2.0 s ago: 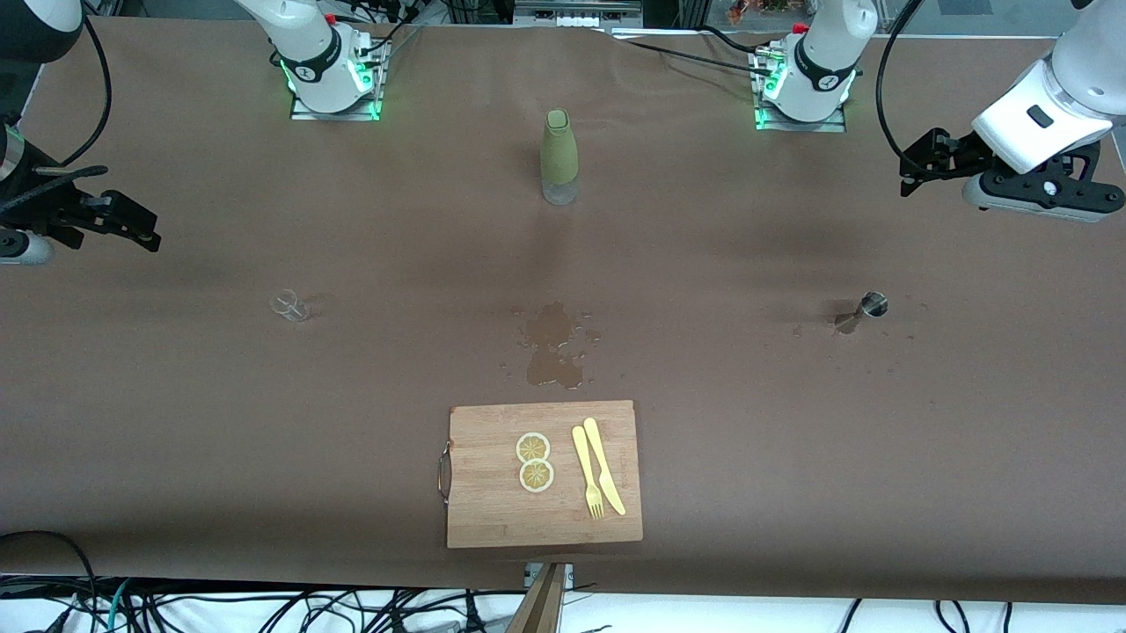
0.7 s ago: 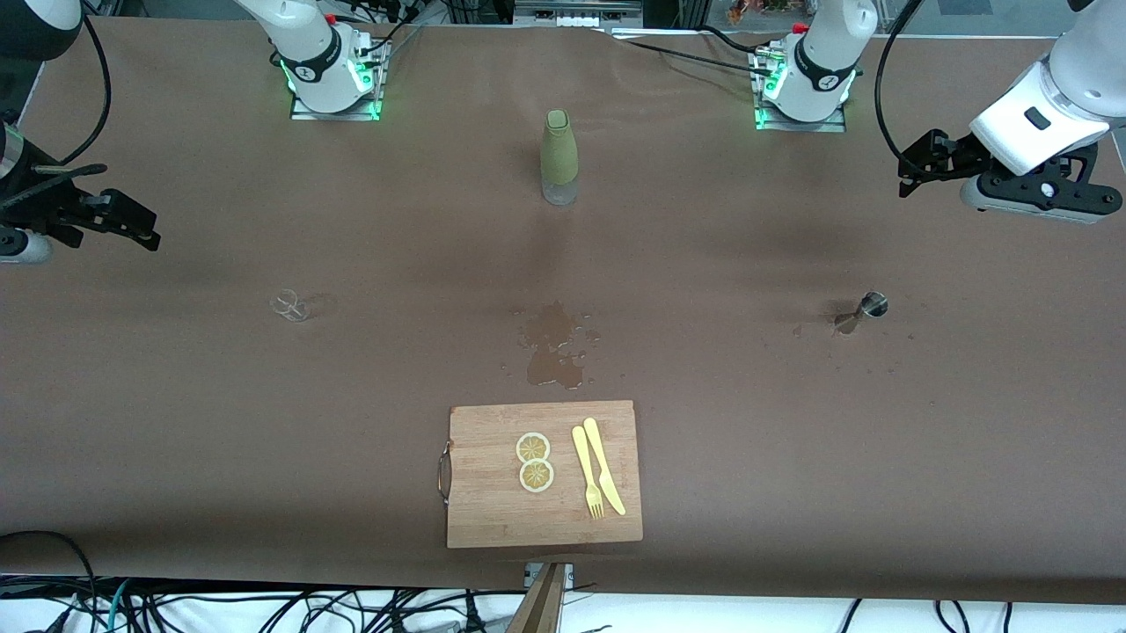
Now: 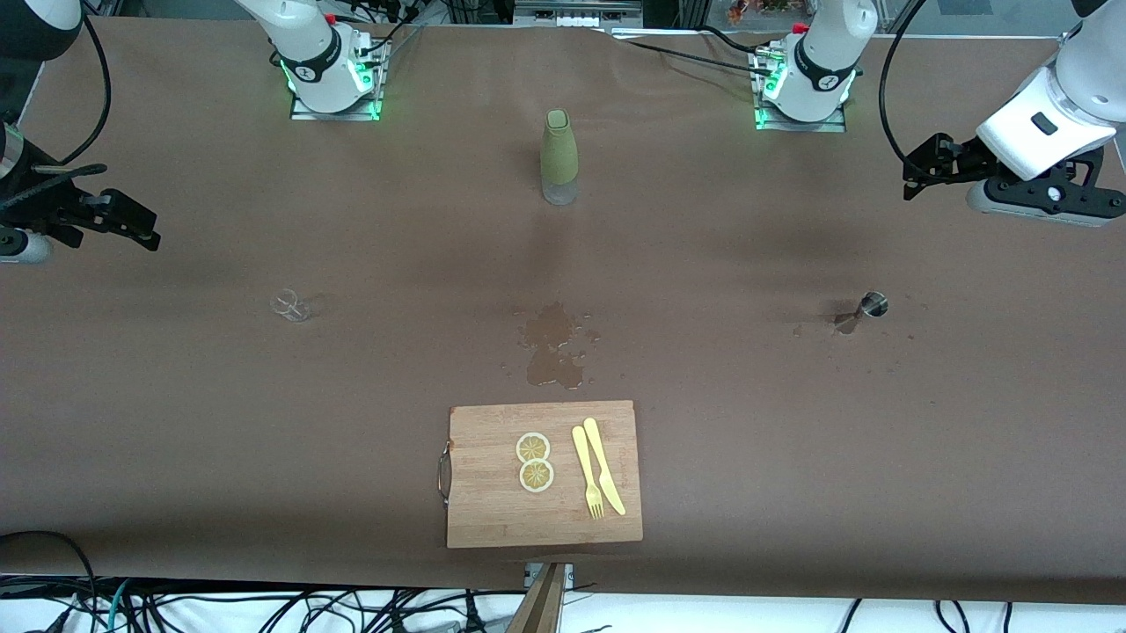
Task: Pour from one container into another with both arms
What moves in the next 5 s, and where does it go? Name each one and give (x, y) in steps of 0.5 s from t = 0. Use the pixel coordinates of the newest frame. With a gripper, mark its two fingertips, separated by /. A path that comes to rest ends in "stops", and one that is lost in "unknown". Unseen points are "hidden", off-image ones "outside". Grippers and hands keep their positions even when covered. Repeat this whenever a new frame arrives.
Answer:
robot's left gripper: (909, 192)/(981, 204) (912, 193)/(984, 204) (908, 195)/(979, 206) (907, 195)/(979, 206) (906, 195)/(976, 207) (909, 196)/(980, 207) (929, 206)/(1000, 214) (945, 209)/(1016, 215) (1000, 204)/(1070, 222) (1051, 194)/(1114, 226) (1061, 212)/(1097, 259)
robot's right gripper: (81, 241)/(152, 245) (81, 241)/(152, 245) (81, 241)/(152, 245) (81, 241)/(152, 245) (81, 241)/(152, 245) (81, 241)/(152, 245) (81, 241)/(152, 245) (81, 241)/(153, 245) (112, 254)/(181, 253) (126, 285)/(184, 253) (150, 315)/(177, 267)

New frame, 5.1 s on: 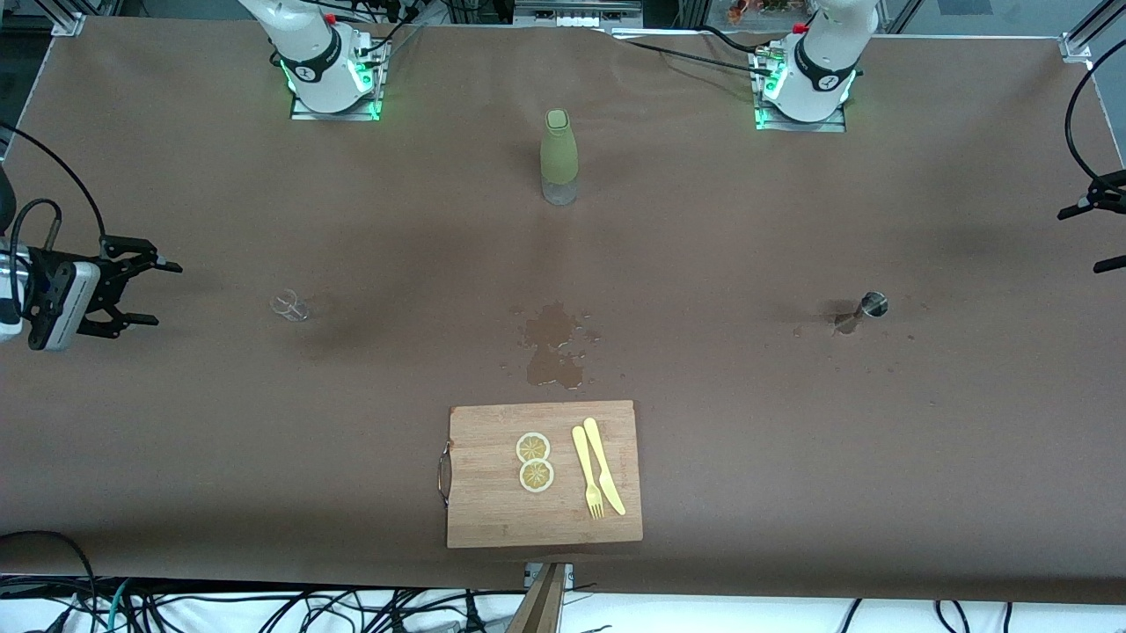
small clear glass: (290, 306) (290, 306) (290, 306) (290, 306) (290, 306) (290, 306) (290, 306) (292, 307) (302, 312) (311, 318) (326, 321)
robot's left gripper: (1059, 219)/(1092, 267) (1033, 244)/(1055, 296) (994, 262)/(1010, 312) (957, 275)/(970, 323) (925, 286)/(938, 333) (894, 293)/(905, 339) (873, 293)/(884, 338) (847, 290)/(855, 334) (835, 298)/(841, 331) (830, 312)/(830, 316) (825, 308)/(826, 312)
robot's right gripper: (157, 319)/(179, 271) (202, 335)/(210, 285) (227, 324)/(230, 277) (260, 317)/(262, 273) (278, 327)/(281, 283) (284, 332)/(288, 288) (294, 334)/(297, 291) (300, 329)/(302, 298) (305, 326)/(306, 303) (318, 332)/(318, 309) (342, 335)/(340, 310)

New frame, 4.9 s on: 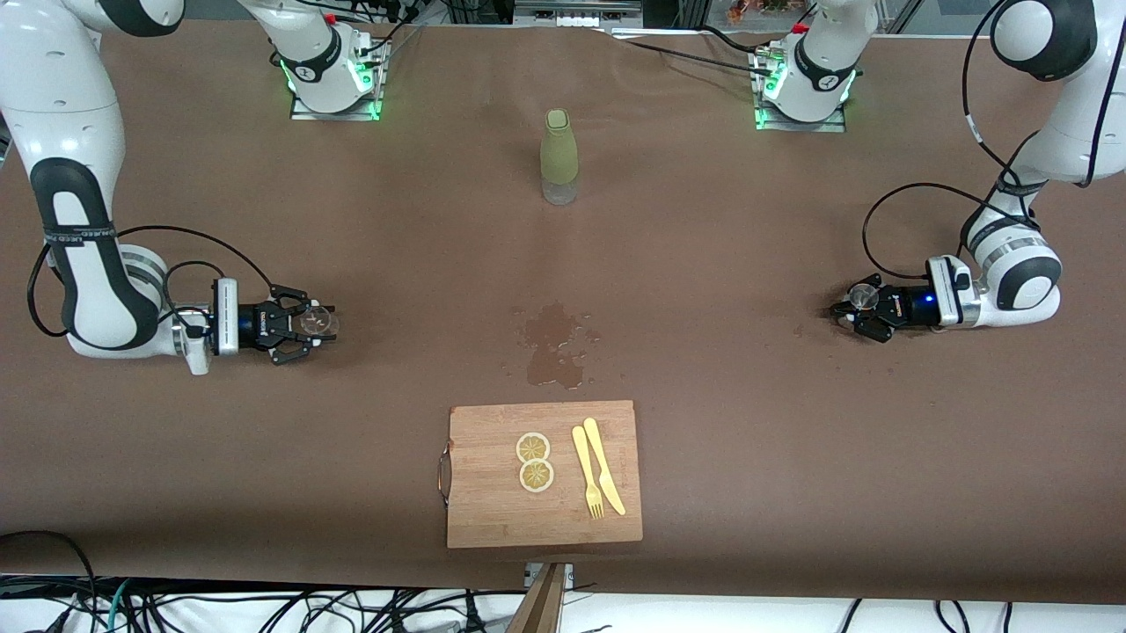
small clear glass: (318, 322) (349, 321) (388, 318) (428, 316) (463, 306) (500, 295) (530, 287) (560, 279) (575, 278) stops
metal jigger: (851, 306) (822, 308) (779, 307) (728, 305) (682, 306) (634, 302) (609, 296) (585, 290) (577, 288) stops
robot's left gripper: (827, 309)/(828, 313) (804, 310)/(804, 315) (752, 308)/(752, 312) (703, 307)/(702, 311) (659, 310)/(658, 315) (611, 304)/(610, 308) (581, 290)/(580, 294) (564, 290)/(563, 294) (554, 289)/(553, 293) stops
robot's right gripper: (335, 335)/(334, 310) (366, 335)/(364, 309) (401, 334)/(399, 307) (439, 331)/(439, 303) (468, 320)/(471, 293) (501, 306)/(507, 280) (525, 288)/(534, 263) (539, 274)/(550, 251) (546, 262)/(558, 240) (535, 261)/(547, 239) (534, 268)/(547, 246)

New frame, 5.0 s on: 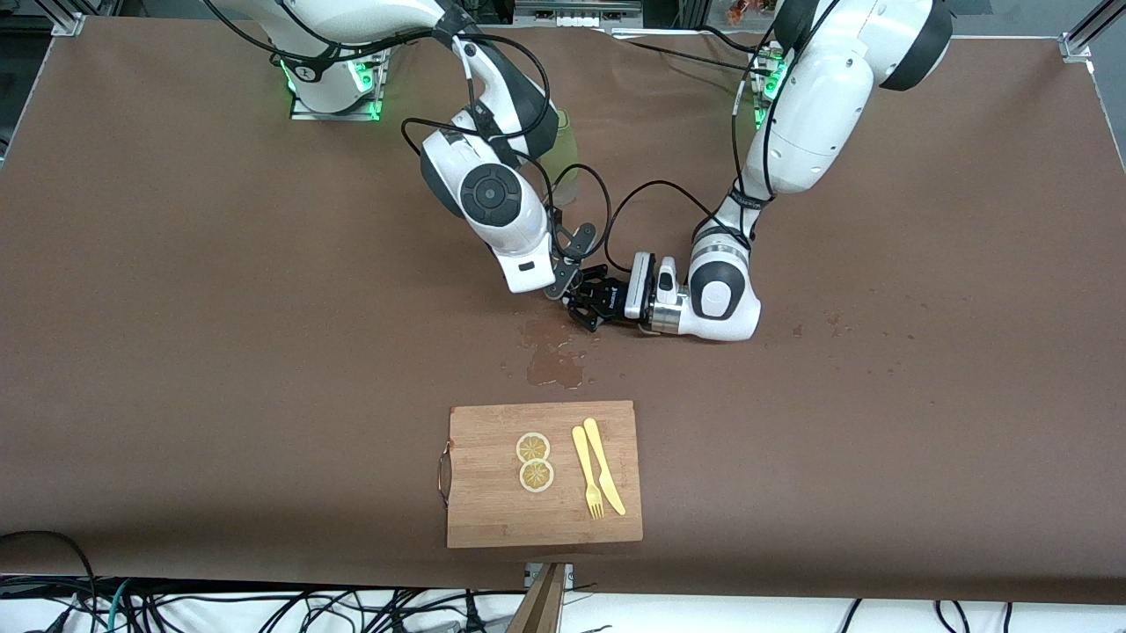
small clear glass: (575, 283) (570, 281) (566, 278) (563, 278) (558, 276) (556, 276) (556, 276) (554, 276) (551, 274) (549, 290) (548, 305)
robot's right gripper: (534, 269)/(547, 247) (528, 265)/(540, 243) (522, 266)/(533, 244) (517, 268)/(527, 246) (519, 265)/(527, 243) (518, 267)/(525, 246) (523, 271)/(530, 250) (524, 278)/(532, 256) stops

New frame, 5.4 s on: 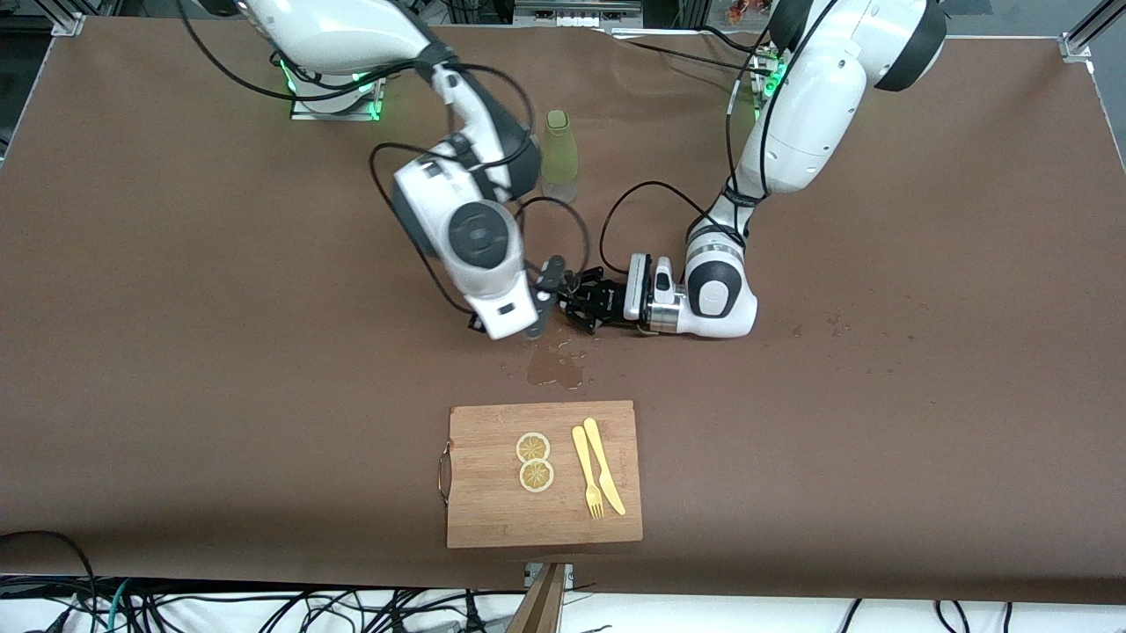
small clear glass: (547, 318) (435, 328) (342, 332) (299, 321) (279, 309) (271, 304) stops
metal jigger: (570, 290) (617, 306) (674, 312) (755, 295) (826, 283) (874, 281) (891, 282) stops
robot's left gripper: (544, 293)/(543, 297) (576, 317)/(576, 322) (647, 318)/(647, 323) (725, 297)/(724, 302) (800, 278)/(799, 283) (844, 279)/(844, 283) (863, 281)/(863, 285) (872, 279)/(872, 283) (874, 283)/(874, 287) stops
robot's right gripper: (490, 313)/(500, 289) (414, 331)/(422, 305) (344, 348)/(348, 321) (305, 335)/(306, 309) (291, 324)/(291, 301) (288, 316)/(288, 294) (271, 328)/(272, 286) (220, 321)/(224, 275) (184, 315)/(198, 265) (179, 312)/(221, 272) (211, 306)/(270, 289)

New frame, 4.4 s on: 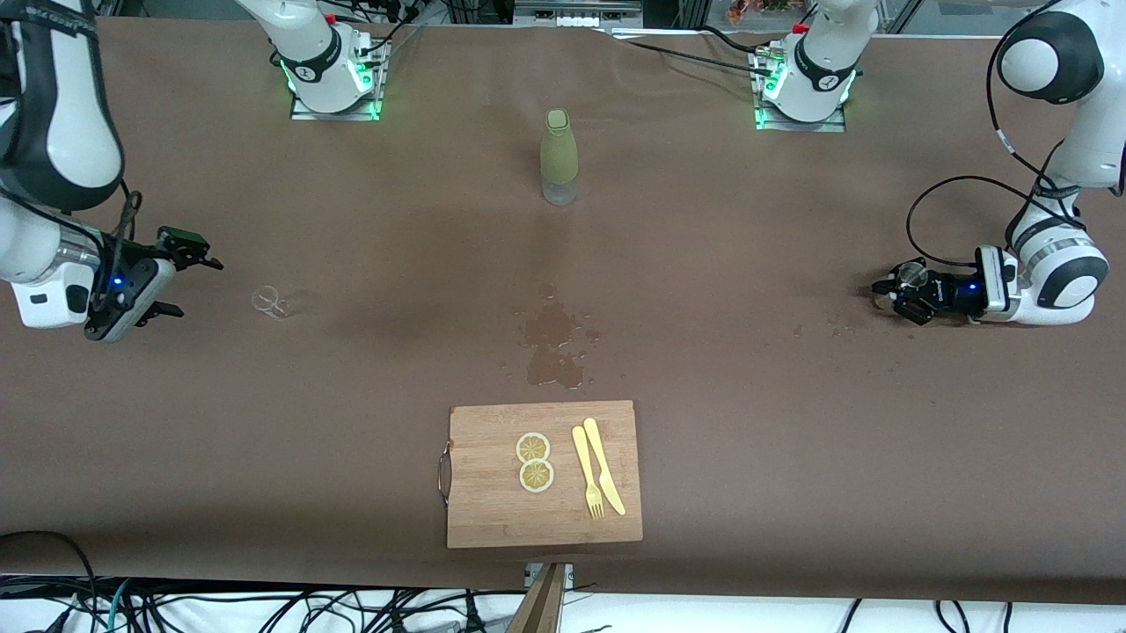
robot's left gripper: (871, 285)/(871, 290) (869, 289)/(869, 293) (867, 291)/(868, 295) (864, 292)/(865, 297) (866, 282)/(870, 310) (889, 282)/(896, 323) (939, 281)/(945, 322) (1009, 268)/(1013, 315) (1043, 261)/(1054, 314) (1038, 242)/(1068, 294) (992, 249)/(1036, 286)
robot's right gripper: (179, 311)/(216, 268) (205, 308)/(262, 287) (170, 276)/(233, 276) (94, 205)/(163, 215) (86, 198)/(155, 209) (99, 217)/(166, 227) (104, 218)/(172, 227) stops

